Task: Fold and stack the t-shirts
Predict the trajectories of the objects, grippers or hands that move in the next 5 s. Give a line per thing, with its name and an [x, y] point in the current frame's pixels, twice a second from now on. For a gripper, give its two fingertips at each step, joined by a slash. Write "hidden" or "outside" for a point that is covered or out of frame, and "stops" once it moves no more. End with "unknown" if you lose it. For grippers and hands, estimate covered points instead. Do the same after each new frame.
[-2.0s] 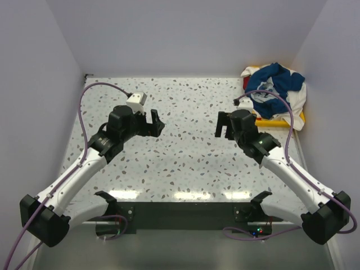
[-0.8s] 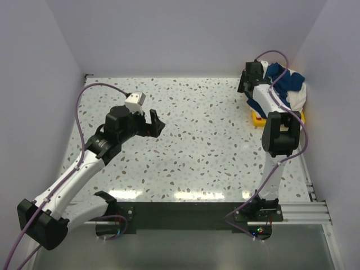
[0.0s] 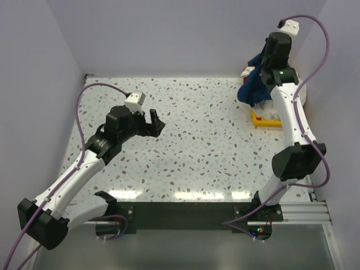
navy blue t-shirt: [262, 80] [212, 87] [195, 132] [195, 132] [195, 132] [195, 131] [179, 121] [170, 84] [167, 88] [157, 126] [145, 85]
robot's left gripper: [146, 121]/[164, 124] [143, 113]/[162, 114] [152, 135]/[166, 135] [164, 148]/[176, 148] [169, 149]/[175, 148] [167, 145]/[167, 145] [141, 113]/[141, 113] [104, 38]/[104, 38] [94, 42]/[94, 42] [99, 88]/[99, 88] [66, 41]/[66, 41]
robot's right gripper: [268, 53]/[268, 53] [223, 41]/[237, 42] [211, 126]/[223, 128] [205, 144]/[218, 144] [192, 149]/[204, 147] [196, 141]/[196, 141] [219, 104]/[220, 104] [223, 33]/[223, 34] [228, 82]/[229, 82] [189, 133]/[189, 133] [173, 36]/[173, 36]

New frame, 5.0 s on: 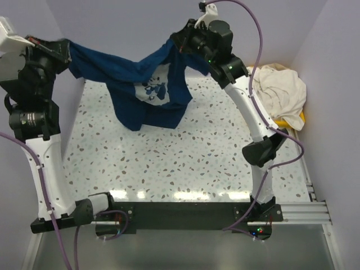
navy blue t-shirt: [144, 82] [141, 105] [170, 127] [170, 127] [171, 128] [174, 131] [174, 130] [176, 124] stops
robot's left gripper: [66, 40]/[66, 40] [163, 90]/[164, 90] [161, 115]/[170, 112] [123, 139]/[131, 135] [119, 146]/[127, 141] [122, 154]/[128, 150] [125, 155]/[129, 152] [119, 115]/[124, 112] [108, 142]/[116, 135] [113, 153]/[119, 147] [114, 147]/[114, 147]
robot's right gripper: [173, 36]/[173, 36] [200, 66]/[206, 67] [210, 120]/[223, 124] [208, 148]/[219, 151] [214, 146]/[214, 146] [243, 122]/[243, 122] [241, 126]/[241, 126] [233, 138]/[233, 138] [229, 157]/[229, 157] stops

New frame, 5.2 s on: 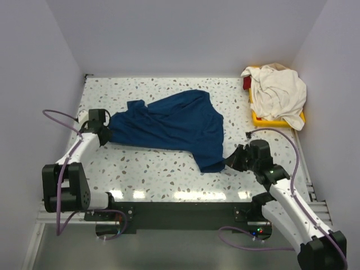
navy blue t-shirt: [177, 125] [178, 127] [178, 128] [178, 128] [178, 128] [178, 128] [179, 126] [172, 110] [172, 105] [169, 84] [171, 71]
robot's left gripper: [107, 138]/[107, 138] [108, 136]/[108, 136] [109, 136]/[109, 136] [110, 136]/[110, 136] [110, 135]/[110, 135] [110, 135]/[110, 135] [109, 134]/[109, 134] [93, 102]/[93, 102] [67, 61]/[67, 61] [94, 45]/[94, 45] [80, 40]/[80, 40]
robot's right gripper: [223, 162]/[223, 162] [206, 166]/[218, 167] [219, 152]/[227, 155] [220, 139]/[224, 142] [222, 138]/[228, 141] [222, 137]/[228, 139] [223, 138]/[223, 138] [235, 88]/[235, 88] [272, 53]/[272, 53] [234, 38]/[234, 38] [245, 35]/[245, 35]

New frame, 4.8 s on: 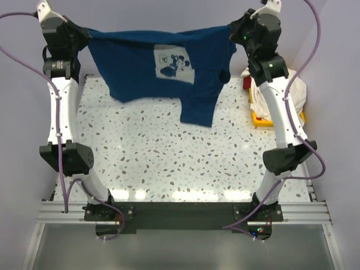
navy blue t-shirt: [166, 68] [177, 75] [180, 110] [180, 110] [180, 111] [179, 113] [179, 118] [177, 123] [175, 117] [175, 114] [175, 112]
robot's left gripper: [86, 29]/[86, 29] [99, 84]/[99, 84] [117, 131]/[117, 131] [116, 135]/[116, 135] [115, 137]/[116, 137] [116, 140]/[116, 140] [113, 147]/[113, 147] [112, 152]/[112, 152] [113, 128]/[113, 127] [114, 120]/[114, 120] [115, 116]/[115, 116]
robot's right gripper: [233, 22]/[233, 22] [241, 79]/[241, 79] [231, 130]/[237, 133] [224, 151]/[234, 156] [220, 161]/[226, 164] [220, 163]/[220, 163] [231, 166]/[231, 166] [231, 162]/[231, 162] [213, 126]/[213, 126] [218, 108]/[218, 108] [223, 102]/[223, 102]

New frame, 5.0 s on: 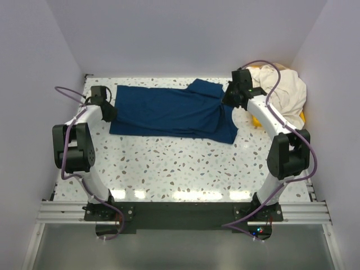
robot's left gripper: [115, 116]/[115, 116] [116, 115]/[116, 115] [116, 115]/[117, 114] [116, 115]/[118, 114] [116, 115]/[118, 114] [113, 115]/[118, 110] [110, 123]/[117, 115] [113, 139]/[119, 132] [113, 137]/[118, 130] [112, 137]/[115, 133] [113, 135]/[113, 134]
robot's right gripper: [223, 102]/[223, 102] [227, 98]/[227, 98] [225, 89]/[225, 89] [224, 88]/[224, 88] [223, 89]/[223, 89] [222, 86]/[222, 86] [217, 87]/[229, 92] [233, 122]/[243, 126] [231, 127]/[237, 130] [235, 127]/[237, 128] [232, 129]/[241, 133]

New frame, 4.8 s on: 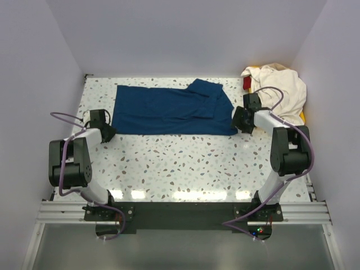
navy blue t-shirt: [174, 110] [174, 110] [174, 110] [174, 110] [174, 112] [176, 125] [178, 139] stops
robot's left gripper: [113, 135]/[113, 134] [113, 134]/[113, 134] [111, 137]/[114, 133] [111, 135]/[116, 129] [113, 132]/[113, 132] [108, 147]/[108, 147] [100, 161]/[108, 152] [107, 141]/[117, 133] [119, 134]/[130, 128] stops
robot's right gripper: [232, 128]/[242, 131] [231, 133]/[236, 136] [230, 131]/[235, 134] [231, 131]/[235, 134] [233, 133]/[234, 133] [242, 144]/[242, 144] [241, 154]/[257, 165] [229, 145]/[239, 150] [216, 148]/[221, 151] [215, 147]/[219, 148] [211, 138]/[211, 138]

